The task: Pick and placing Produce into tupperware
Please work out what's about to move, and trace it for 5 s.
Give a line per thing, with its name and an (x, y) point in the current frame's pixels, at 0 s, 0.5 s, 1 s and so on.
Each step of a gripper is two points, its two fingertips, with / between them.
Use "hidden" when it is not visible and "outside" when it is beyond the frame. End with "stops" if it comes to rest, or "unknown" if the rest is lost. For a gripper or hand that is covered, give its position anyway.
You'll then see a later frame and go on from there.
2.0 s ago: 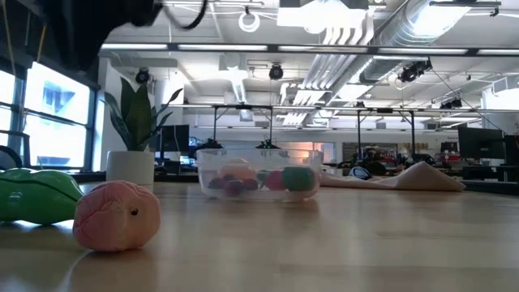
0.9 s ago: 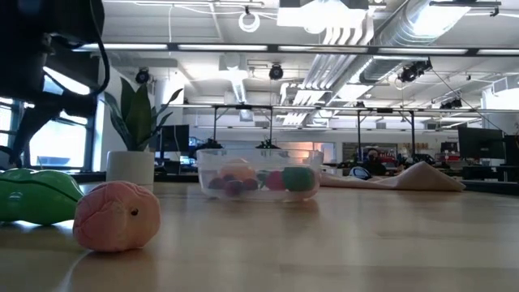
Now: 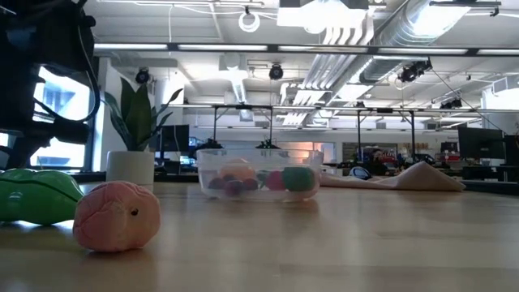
black robot gripper: (0, 177)/(6, 181) (0, 172)/(16, 176) (0, 172)/(11, 176) (0, 176)/(12, 180) (0, 179)/(20, 182) (0, 179)/(32, 182) (4, 178)/(48, 179) (88, 162)/(104, 157) (44, 153)/(65, 153) (28, 174)/(60, 177) (29, 187)/(61, 190)

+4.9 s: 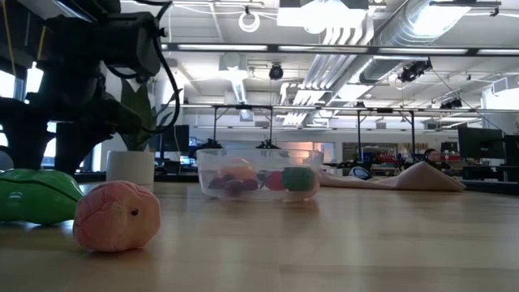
small yellow toy produce: hidden hidden hidden hidden hidden hidden hidden hidden hidden (94, 189) (211, 97)
black robot gripper: (28, 187)/(62, 189) (31, 191)/(58, 192) (34, 195)/(55, 196) (35, 198)/(50, 199) (34, 199)/(44, 200) (34, 199)/(43, 200) (39, 199)/(47, 200) (44, 199)/(51, 200) (46, 199)/(54, 200) (85, 194)/(91, 192) (211, 98)/(217, 96)

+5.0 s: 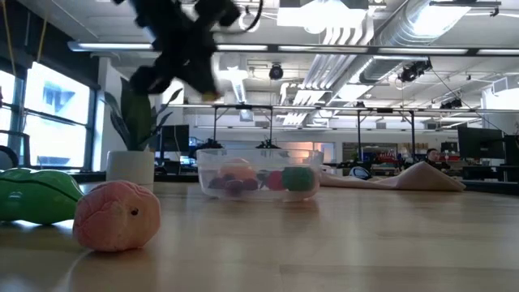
small yellow toy produce: (211, 97) (255, 99) (258, 152) (252, 171) (252, 177) (254, 183) stops
black robot gripper: (211, 98)/(217, 96) (253, 102)/(260, 99) (257, 153)/(263, 151) (248, 171)/(255, 170) (245, 173)/(255, 172) (244, 173)/(257, 172) (237, 144)/(250, 141) (217, 119)/(229, 117) (209, 74)/(219, 69) (186, 51)/(198, 47) (136, 70)/(154, 75)

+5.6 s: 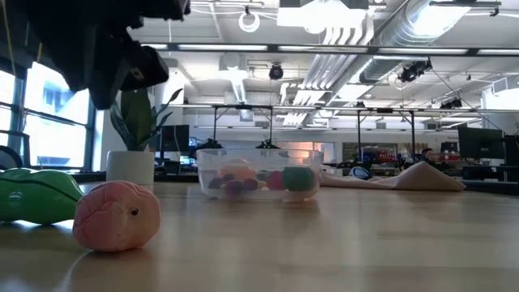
green toy pea pod: (34, 196) (34, 196) (34, 196) (34, 196) (37, 196) (49, 194) (60, 188) (83, 164) (105, 141) (150, 100) (251, 61)
black robot gripper: (75, 92)/(102, 109) (22, 86)/(69, 118) (0, 126)/(49, 155) (0, 178)/(47, 189) (1, 211)/(54, 203) (10, 219)/(73, 203) (29, 214)/(85, 198) (55, 188)/(102, 176) (80, 161)/(120, 153) (133, 116)/(157, 113) (248, 69)/(248, 72)

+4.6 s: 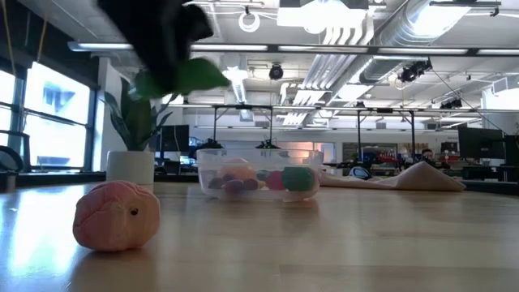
small yellow toy produce: (255, 186) (255, 186) (255, 186) (254, 185) (253, 185) (249, 185) (229, 185) stops
green toy pea pod: (178, 79) (269, 56) (276, 143) (276, 149) (277, 156) (277, 164) (276, 177) stops
black robot gripper: (165, 93)/(180, 92) (268, 62)/(264, 67) (274, 148)/(270, 148) (274, 155)/(270, 155) (274, 162)/(270, 161) (273, 168)/(270, 165) (272, 168)/(268, 165) (265, 106)/(268, 97) (226, 56)/(231, 50) (173, 7)/(199, 11) (61, 37)/(124, 77)

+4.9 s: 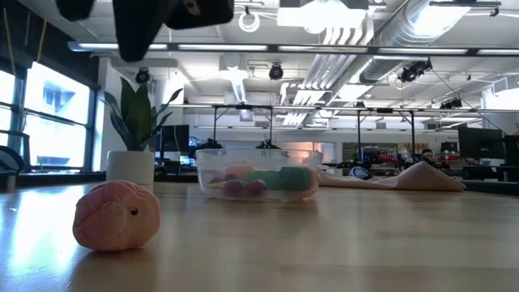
pink round plush produce: (117, 217) (117, 217) (117, 217) (117, 217) (117, 217) (117, 217) (117, 217) (118, 216) (122, 215) (139, 213) (176, 207)
black robot gripper: (75, 20)/(131, 62) (5, 103)/(95, 137) (53, 114)/(120, 140) (61, 116)/(133, 143) (67, 115)/(140, 142) (67, 116)/(141, 144) (58, 135)/(154, 161) (57, 166)/(168, 183) (75, 200)/(173, 202) (102, 220)/(182, 211) (146, 216)/(198, 208)

